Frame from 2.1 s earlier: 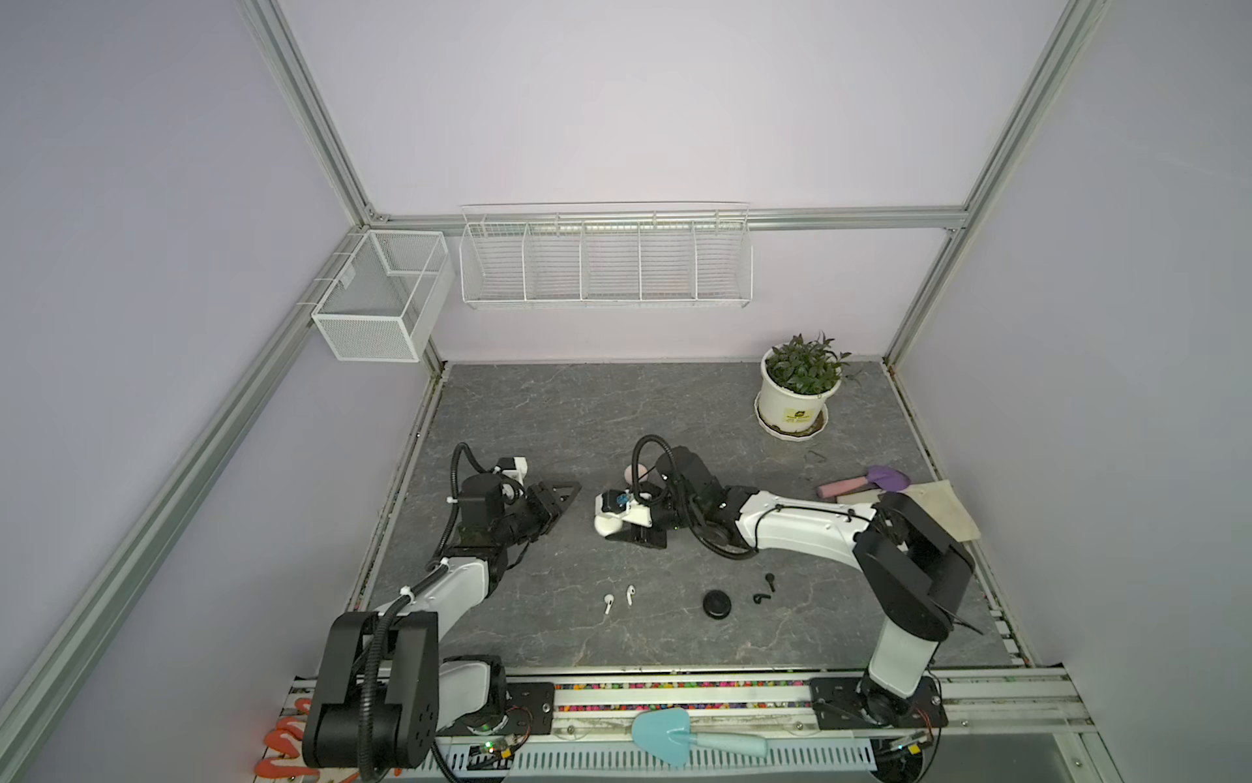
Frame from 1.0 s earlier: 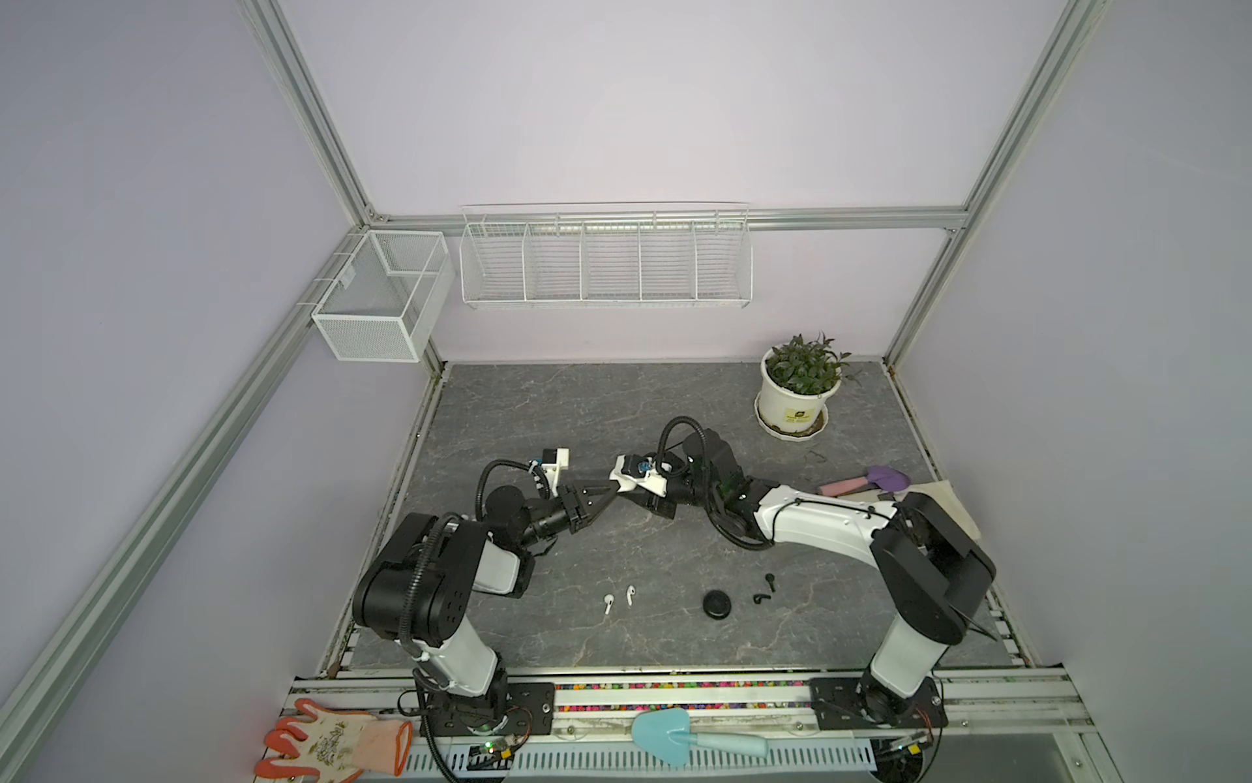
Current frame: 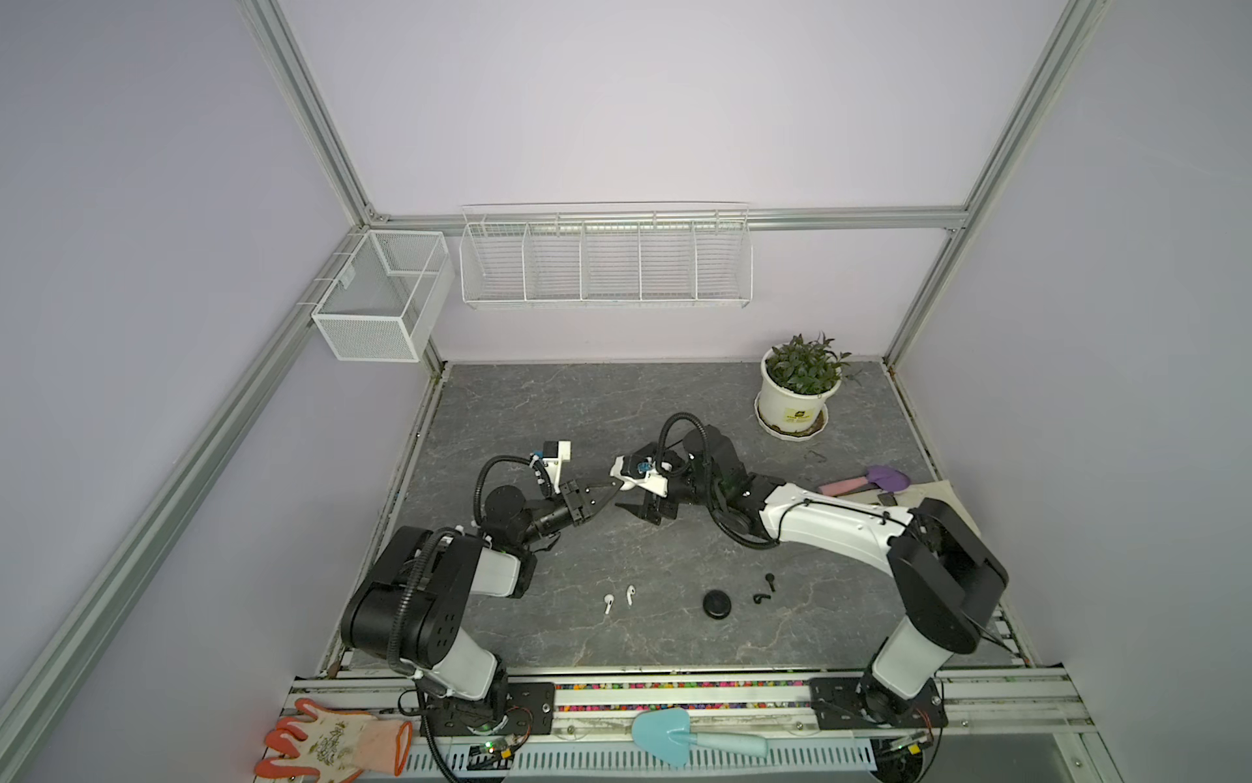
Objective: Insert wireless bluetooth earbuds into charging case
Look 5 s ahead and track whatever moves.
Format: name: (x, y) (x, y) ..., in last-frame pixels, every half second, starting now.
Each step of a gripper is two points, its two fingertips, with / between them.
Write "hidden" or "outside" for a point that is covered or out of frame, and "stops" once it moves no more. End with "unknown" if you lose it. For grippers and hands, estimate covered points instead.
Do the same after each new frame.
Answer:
white earbud charging case: (624, 478) (628, 478) (632, 478) (636, 478) (636, 478) (634, 458) (631, 435) (630, 425) stops
robot's left gripper: (621, 484)/(623, 483) (630, 489)/(634, 492) (632, 488)/(636, 493) (631, 487)/(635, 492) (631, 486)/(635, 491) (628, 464)/(632, 468) (628, 438)/(631, 442) stops
robot's right gripper: (618, 501)/(629, 457) (654, 502)/(664, 456) (643, 481)/(652, 442) (644, 475)/(653, 438) (643, 460)/(656, 420) (667, 437)/(676, 422) (657, 432)/(655, 424) (656, 434)/(652, 421) (649, 428)/(645, 417) (644, 429)/(641, 419) (637, 428)/(634, 420)

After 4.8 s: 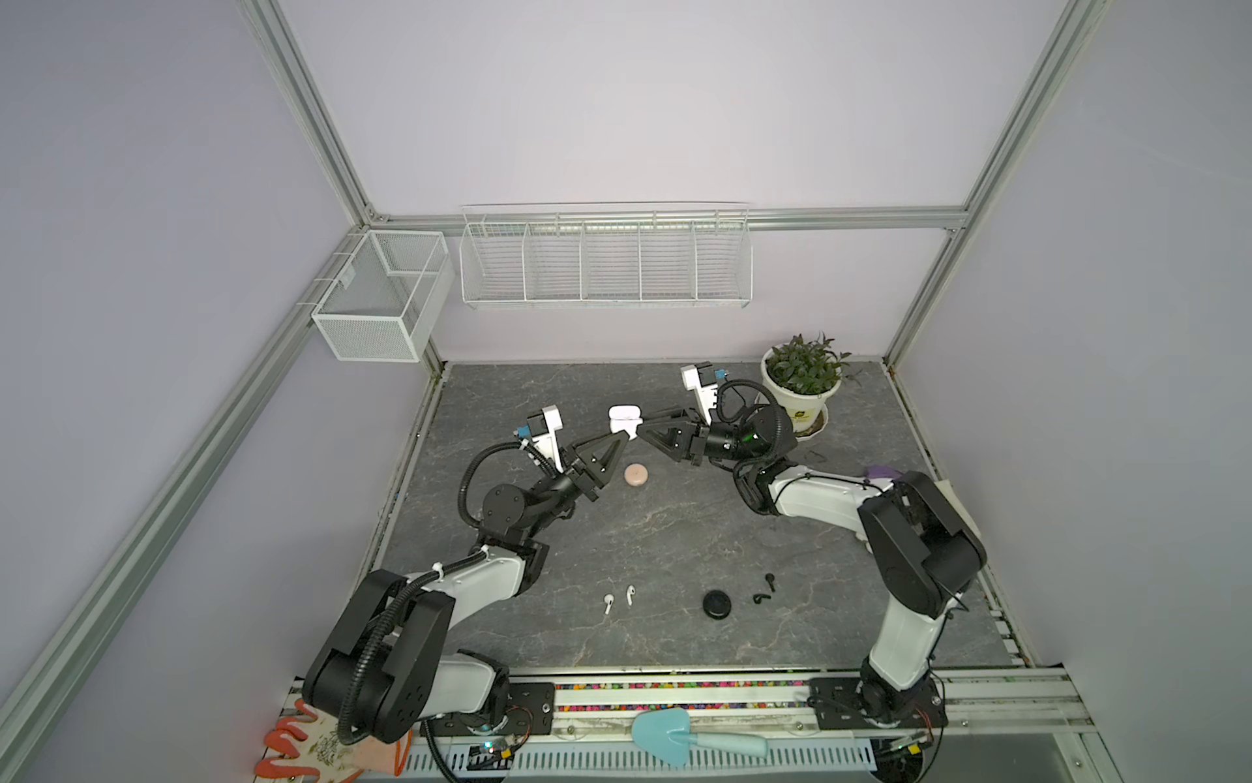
white earbud charging case: (624, 421) (624, 421) (624, 423) (630, 424) (634, 425) (633, 427) (627, 430) (611, 433) (597, 438) (586, 448) (574, 457)
robot's left gripper: (623, 431)/(626, 434) (623, 431)/(626, 434) (622, 433)/(625, 437) (621, 442)/(629, 452) (623, 435)/(632, 445) (624, 433)/(631, 442) (626, 435)/(630, 440) (613, 439)/(617, 443) (579, 441)/(584, 443) (564, 451)/(571, 453) (563, 464)/(569, 466)
robot's right gripper: (640, 429)/(638, 420) (633, 431)/(631, 423) (634, 432)/(632, 427) (642, 429)/(641, 426) (642, 433)/(641, 430) (639, 437)/(638, 434) (639, 439)/(638, 435) (656, 470)/(662, 463) (638, 563)/(656, 553) (626, 582)/(647, 572) (609, 592)/(627, 581)

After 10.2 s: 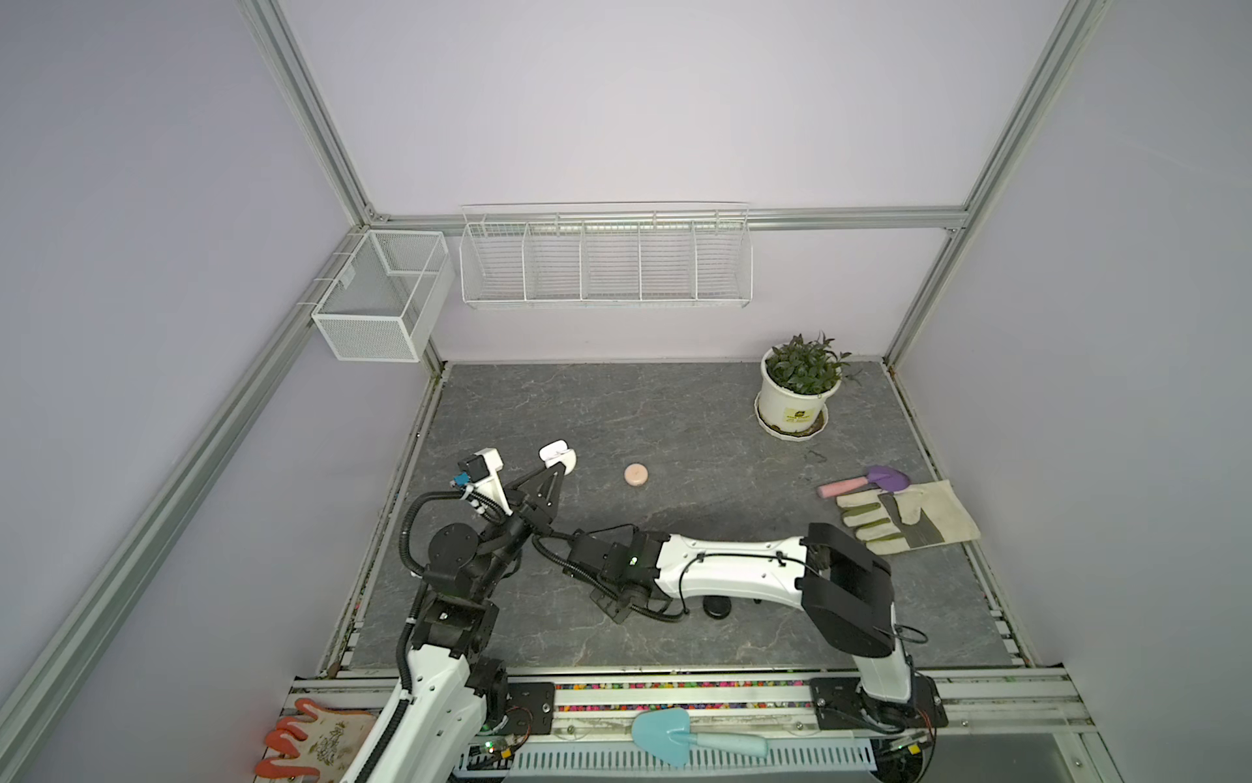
white earbud charging case: (558, 458) (573, 446) (592, 437) (618, 439) (618, 442) hidden hidden hidden (618, 444) stops
robot's left gripper: (552, 464)/(559, 464) (560, 449)/(567, 450) (587, 441)/(593, 444) (613, 446)/(618, 453) stops
robot's right gripper: (613, 587)/(620, 579) (651, 527)/(658, 521) (672, 478)/(680, 471) (652, 423)/(660, 414) (624, 426)/(631, 418) (616, 426)/(622, 419) (618, 429)/(623, 423) (616, 433)/(624, 423) (625, 452)/(649, 425) (648, 458)/(668, 443) (624, 447)/(638, 436)

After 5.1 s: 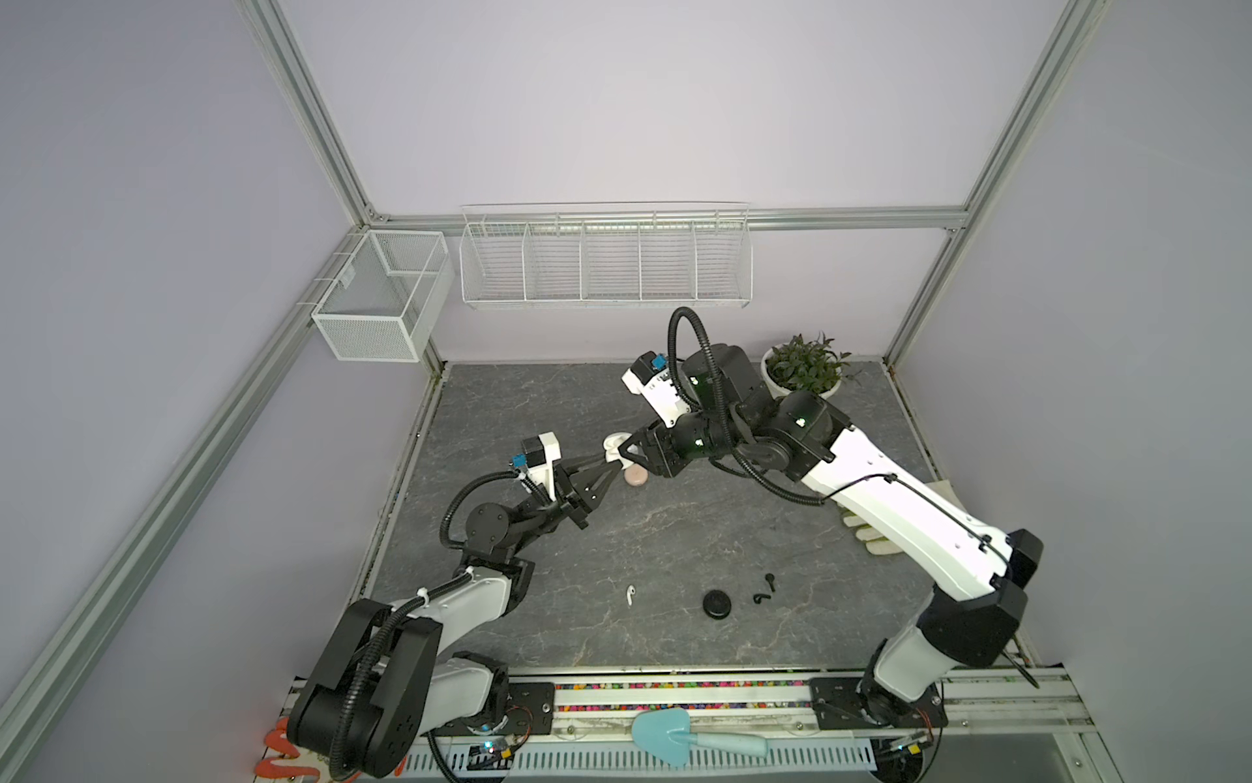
white earbud charging case: (618, 448) (618, 448) (618, 448) (614, 453) (585, 453) (571, 456) stops
white wireless earbud: (622, 450) hidden hidden (616, 454) (589, 453) (575, 456) stops
robot's left gripper: (613, 455)/(618, 462) (613, 455)/(618, 462) (613, 455)/(618, 462) (608, 459)/(613, 465) (569, 455)/(576, 458) (565, 462)/(573, 464) stops
robot's right gripper: (622, 447)/(636, 437) (615, 448)/(628, 439) (611, 447)/(623, 439) (638, 458)/(652, 448) (653, 557)/(668, 547) (629, 593)/(644, 579) (622, 597)/(635, 583) (622, 595)/(631, 585) (624, 592)/(631, 585) (626, 589)/(632, 583) (630, 582)/(635, 577)

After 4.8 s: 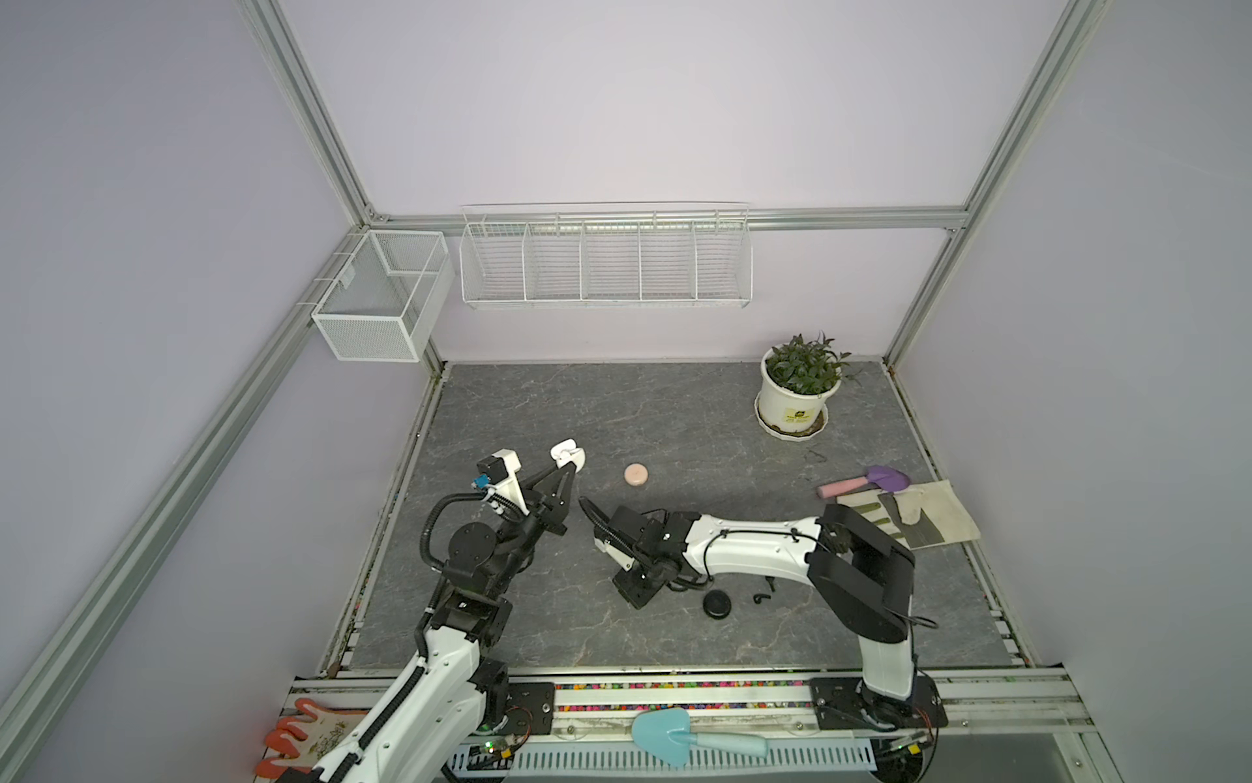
robot's right gripper: (626, 588)/(632, 583) (645, 567)/(650, 563) (648, 564)/(656, 559) (646, 562)/(655, 556) (647, 561)/(654, 557) (645, 566)/(655, 559) (645, 568)/(654, 562) (646, 566)/(652, 562) (647, 563)/(652, 559) (653, 553)/(657, 550) (655, 538)/(660, 535)

